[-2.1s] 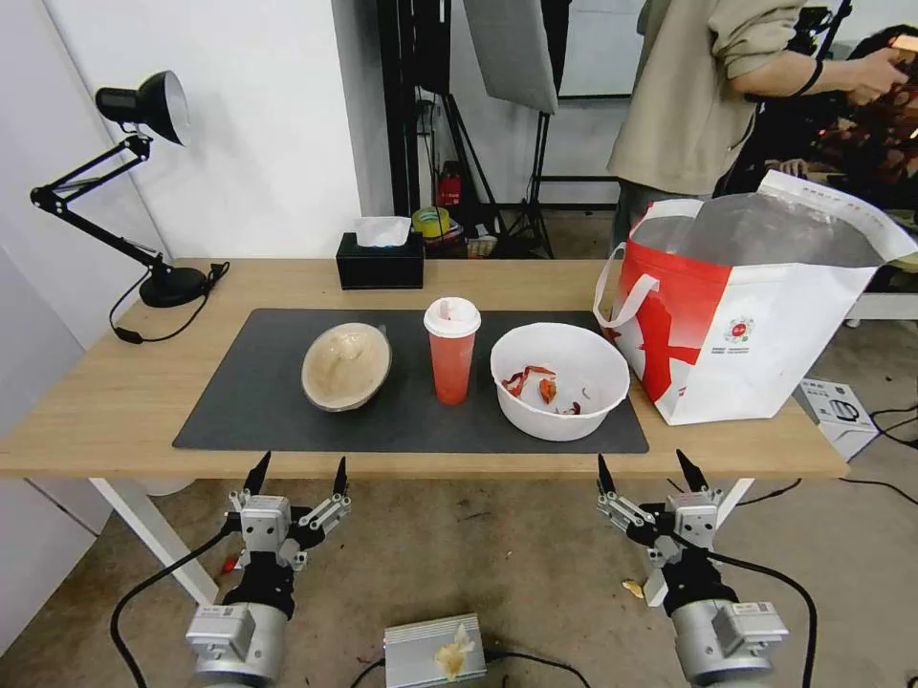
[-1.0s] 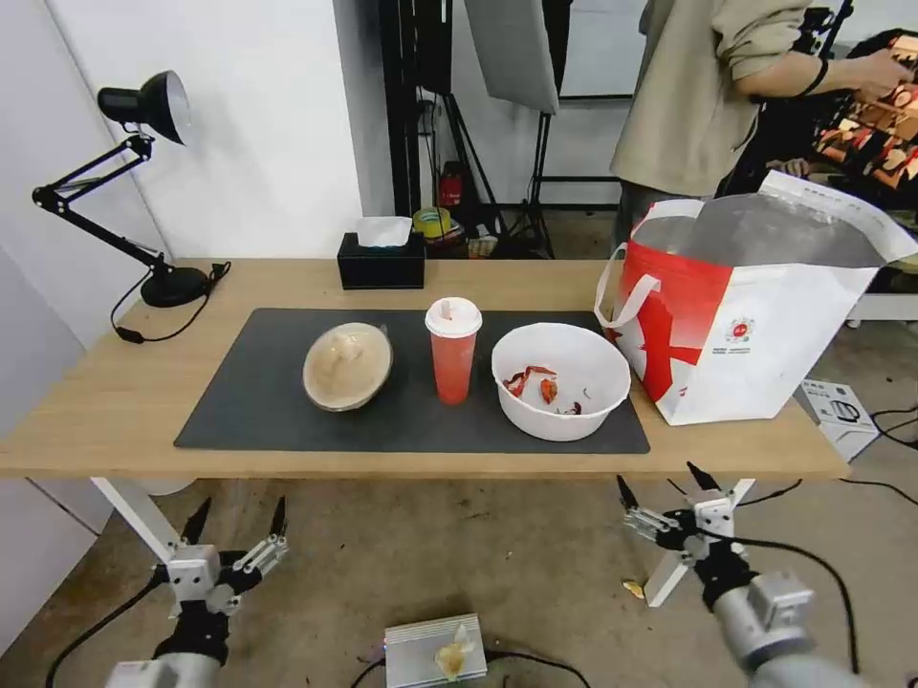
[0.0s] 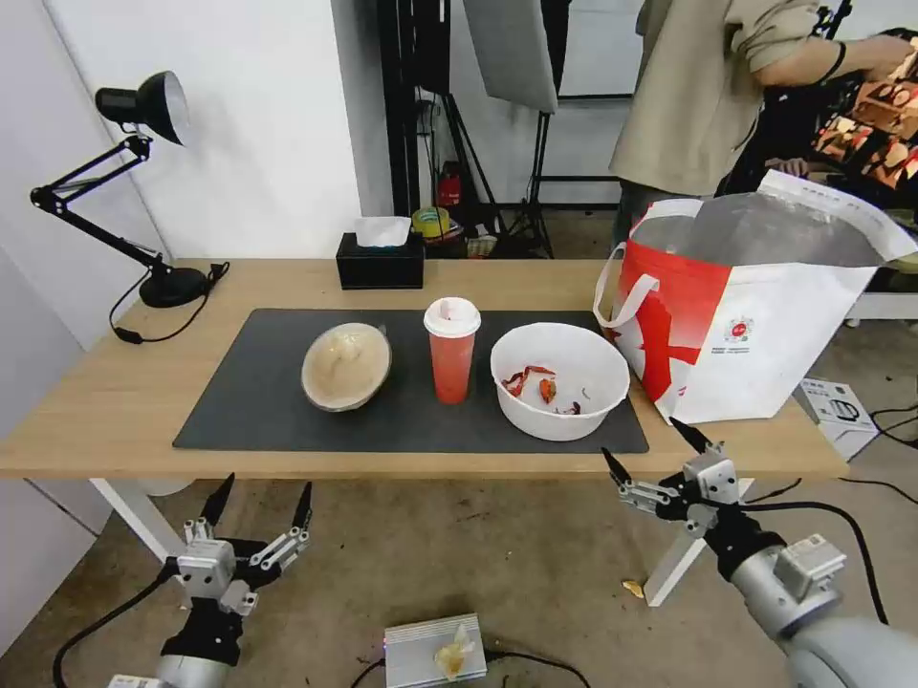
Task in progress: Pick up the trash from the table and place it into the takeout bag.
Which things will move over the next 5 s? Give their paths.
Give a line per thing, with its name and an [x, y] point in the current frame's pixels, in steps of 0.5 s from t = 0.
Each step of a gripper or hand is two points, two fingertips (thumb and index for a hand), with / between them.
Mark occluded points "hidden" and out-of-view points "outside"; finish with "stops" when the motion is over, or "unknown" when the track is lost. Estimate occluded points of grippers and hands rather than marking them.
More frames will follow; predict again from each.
robot's left gripper: [231, 481]/[311, 488] [245, 479]/[324, 488] [253, 482]/[329, 491] [255, 487]/[330, 497] [260, 494]/[332, 503] [258, 495]/[328, 504] [256, 499]/[326, 506] [255, 498]/[325, 506] [254, 499]/[324, 506] [266, 494]/[335, 501] [263, 497]/[332, 504]
robot's right gripper: [672, 419]/[604, 449] [643, 371]/[584, 414] [611, 326]/[559, 369] [563, 335]/[522, 375] [543, 352]/[508, 388] [529, 366]/[495, 402] [529, 377]/[495, 414] [531, 380]/[497, 415] [520, 389]/[498, 411] [508, 398]/[504, 401] [506, 401]/[506, 401]

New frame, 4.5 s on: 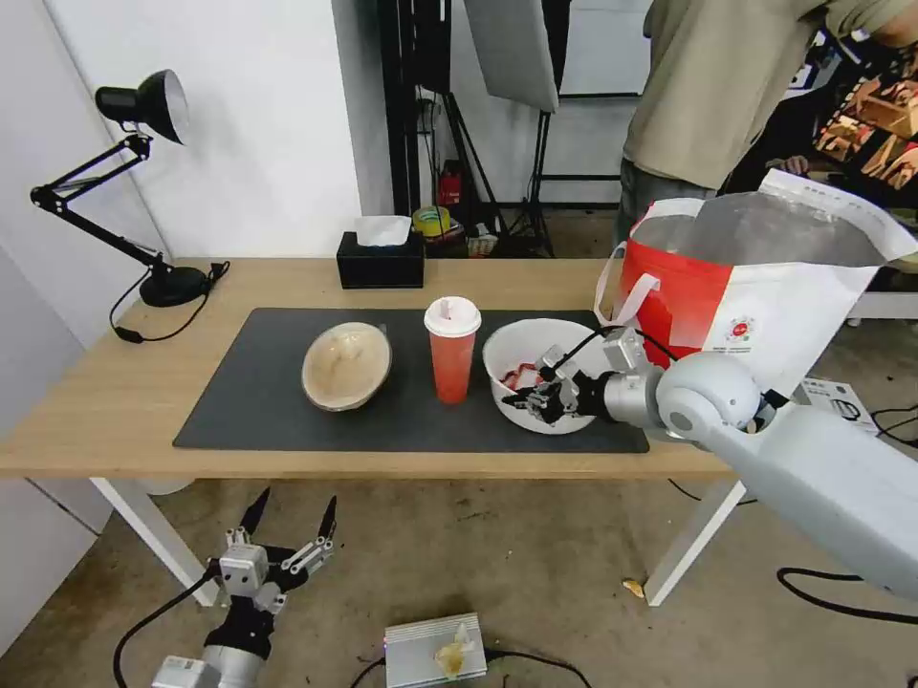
white plastic bowl with food scraps: [551, 376] [555, 376] [559, 376] [570, 365] [588, 358] [610, 326] [633, 287] [700, 211] [773, 155] [824, 135] [828, 148]
robot's left gripper: [266, 494]/[335, 501] [263, 497]/[332, 504] [260, 496]/[330, 503] [257, 498]/[328, 505] [261, 495]/[333, 503] [276, 487]/[351, 498] [274, 489]/[349, 500] [287, 493]/[359, 504] [298, 498]/[368, 511] [300, 498]/[370, 512] [307, 501]/[378, 516]
robot's right gripper: [508, 398]/[504, 401] [506, 401]/[506, 401] [515, 383]/[515, 384] [527, 371]/[527, 372] [541, 377]/[540, 377] [545, 379]/[545, 380] [576, 328]/[576, 329] [623, 261]/[623, 261] [709, 184]/[709, 184] [761, 157]/[761, 158] [758, 174]/[758, 175]

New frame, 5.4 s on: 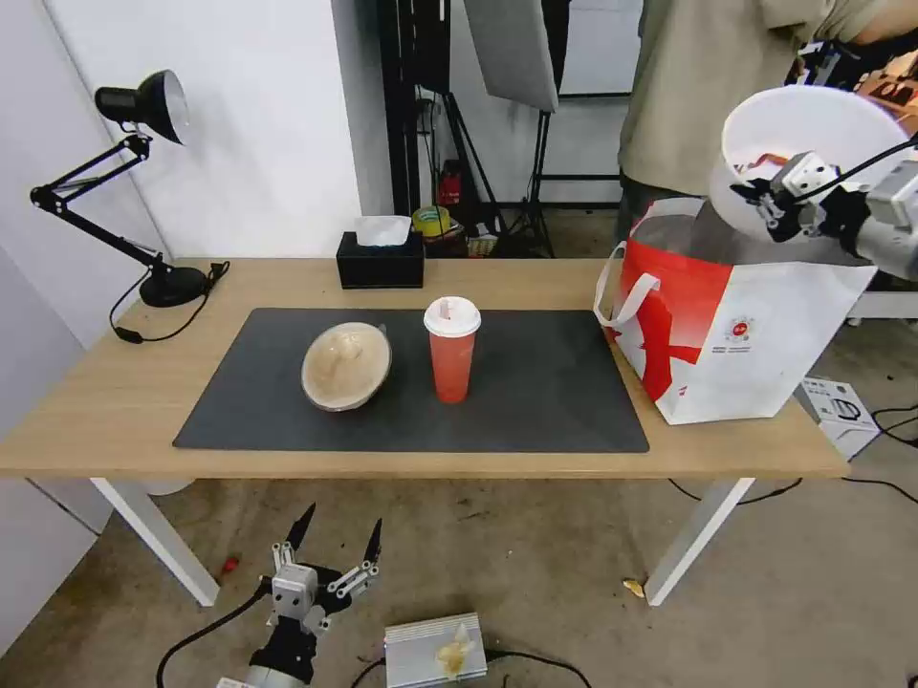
white plastic bowl with food scraps: [809, 163] [787, 172] [770, 186] [769, 193] [772, 193] hidden hidden hidden hidden hidden hidden
robot's left gripper: [311, 508]/[380, 523] [317, 514]/[384, 529] [318, 518]/[384, 532] [322, 519]/[387, 535] [323, 520]/[388, 535] [325, 520]/[389, 535] [327, 521]/[392, 536] [321, 519]/[387, 534] [301, 506]/[371, 520] [294, 491]/[368, 504] [280, 476]/[357, 487]
robot's right gripper: [741, 184]/[741, 184] [716, 192]/[716, 192] [701, 206]/[700, 206] [700, 219]/[700, 219] [708, 214]/[694, 228] [727, 195]/[683, 238] [739, 189]/[689, 237] [744, 171]/[690, 222] [750, 164]/[679, 216] [774, 178]/[687, 217] [734, 261]/[652, 291]

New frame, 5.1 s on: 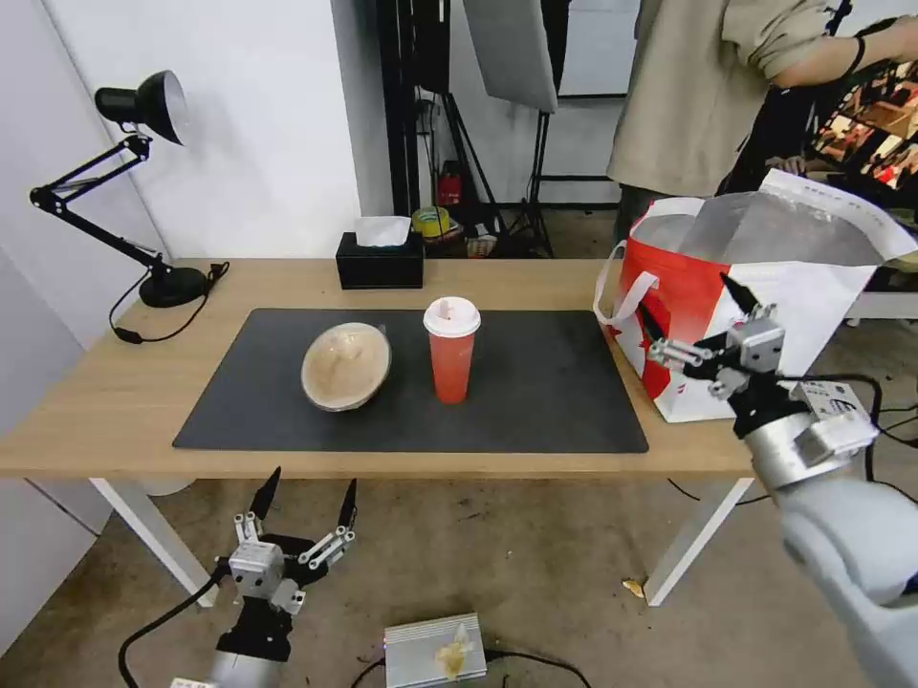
person's right hand: outside outside [907, 40]/[910, 54] [894, 45]/[898, 59] [889, 46]/[893, 60] [888, 46]/[893, 60] [890, 45]/[894, 59] [893, 46]/[898, 60] [897, 49]/[901, 63] [903, 49]/[906, 64] [908, 50]/[911, 65]
robot's left gripper: [277, 474]/[355, 485] [270, 462]/[349, 473] [262, 452]/[342, 464] [260, 450]/[341, 464] [268, 455]/[348, 471] [274, 458]/[352, 477] [267, 459]/[346, 476] [277, 469]/[355, 486] [282, 474]/[360, 493] [279, 477]/[357, 494] [271, 483]/[347, 498]
robot's right gripper: [724, 276]/[642, 304] [689, 337]/[611, 362] [665, 381]/[590, 407] [653, 410]/[579, 439] [634, 420]/[564, 458] [634, 423]/[564, 461] [633, 423]/[563, 461] [609, 408]/[544, 444] [580, 405]/[524, 441] [539, 385]/[488, 419] [493, 367]/[446, 398]

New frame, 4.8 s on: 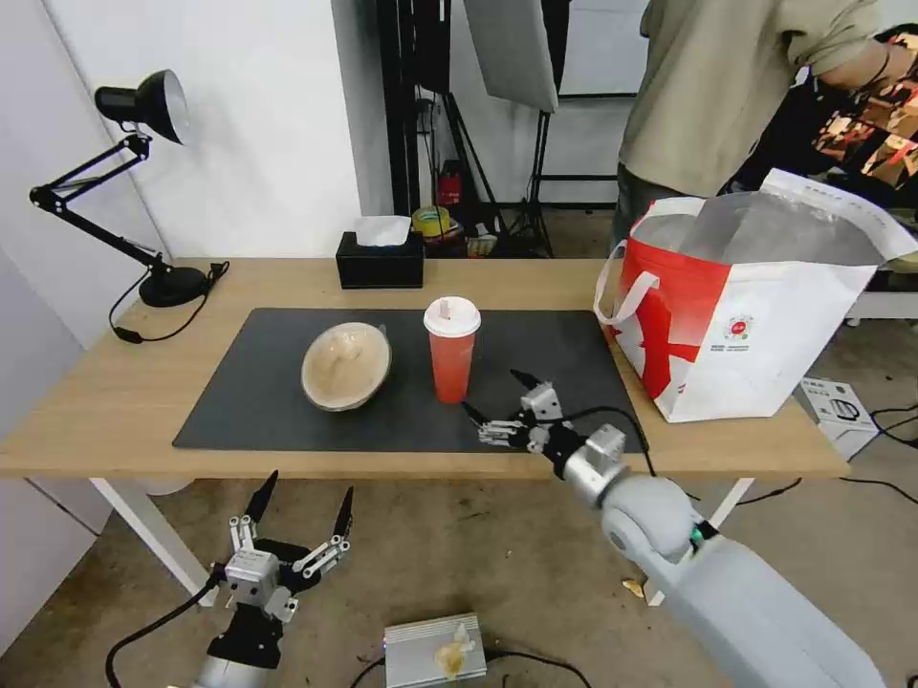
red cup with white lid: [452, 348] [452, 348] [452, 348] [453, 343] [459, 338] [464, 334] [462, 334] [468, 314] [509, 265] [551, 216] [625, 176]
robot's right gripper: [511, 371]/[463, 403] [483, 366]/[437, 393] [481, 364]/[436, 387] [480, 357]/[435, 379] [480, 353]/[436, 375] [468, 357]/[444, 370] [461, 362]/[455, 365] [462, 333]/[460, 334] [485, 302]/[482, 303] [526, 258]/[523, 260] [614, 208]/[611, 211]

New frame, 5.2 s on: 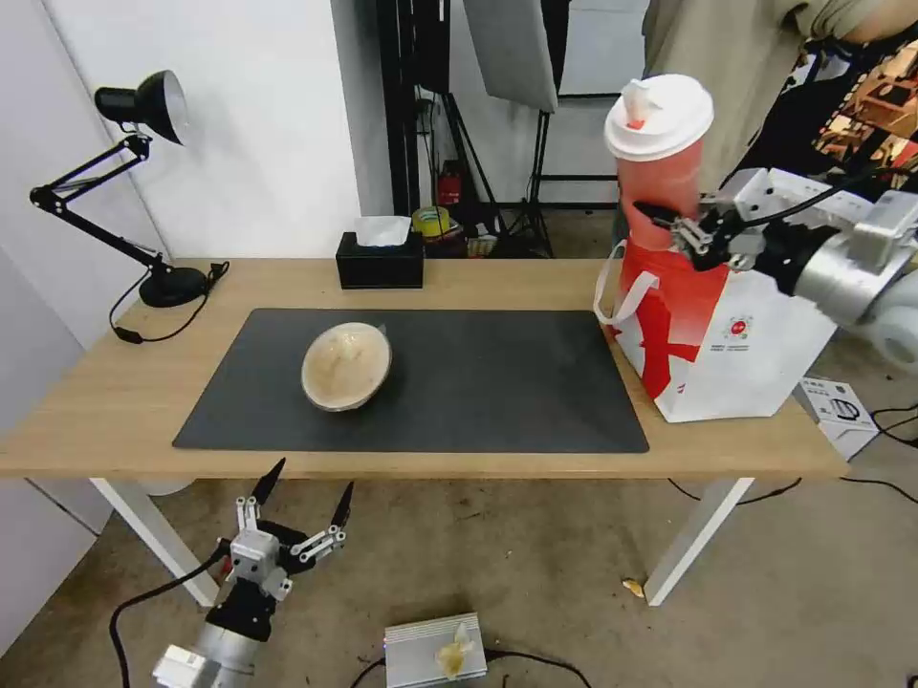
red cup with white lid: [658, 161] [710, 151] [754, 150] [785, 165] [777, 186] [765, 204] [752, 225] [766, 239] hidden hidden hidden
robot's left gripper: [282, 462]/[353, 486] [286, 440]/[355, 470] [300, 438]/[368, 470] [299, 438]/[368, 471] [304, 439]/[373, 474] [310, 445]/[378, 478] [319, 450]/[386, 482] [322, 452]/[389, 485] [320, 452]/[387, 486] [305, 449]/[375, 479] [283, 447]/[355, 471]
robot's right gripper: [645, 199]/[643, 202] [699, 182]/[696, 185] [777, 179]/[774, 182] [816, 184]/[813, 188] [809, 199]/[807, 202] [794, 213]/[792, 216] [803, 201]/[788, 222] [823, 179]/[778, 237] [835, 167]/[778, 236] [859, 110]/[772, 182] [802, 146]/[711, 185]

